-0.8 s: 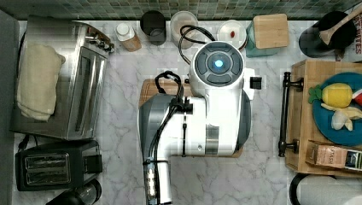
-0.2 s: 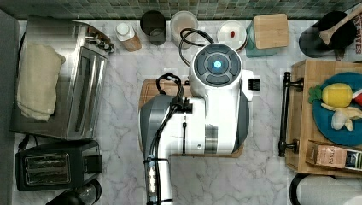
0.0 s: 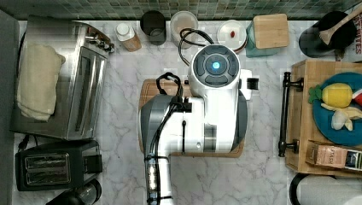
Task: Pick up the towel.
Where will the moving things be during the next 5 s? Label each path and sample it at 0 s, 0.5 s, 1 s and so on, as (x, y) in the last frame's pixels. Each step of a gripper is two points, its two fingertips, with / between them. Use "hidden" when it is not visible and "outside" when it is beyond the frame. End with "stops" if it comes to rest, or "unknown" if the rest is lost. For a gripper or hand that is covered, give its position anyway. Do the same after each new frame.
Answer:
pale yellow towel: (40, 81) (40, 81) (40, 81) (40, 81) (40, 81) (40, 81) (40, 81) (40, 80) (53, 71) (69, 59) (114, 58)
gripper: (207, 97)/(203, 93) (189, 83)/(185, 79) (146, 65)/(138, 59) (111, 77)/(81, 68) (85, 78)/(51, 73) (76, 79)/(43, 76) (67, 83)/(34, 81) (54, 81)/(23, 81) (55, 64)/(41, 61) (66, 69)/(59, 67) (106, 81)/(100, 79)

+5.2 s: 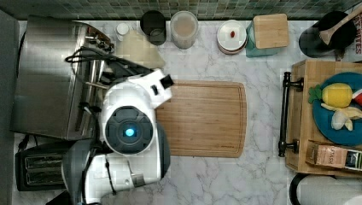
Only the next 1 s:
pale yellow towel: (135, 59) (191, 78) (206, 84)
gripper: (130, 80)/(124, 78) (184, 91)/(180, 87) (207, 95)/(203, 91)

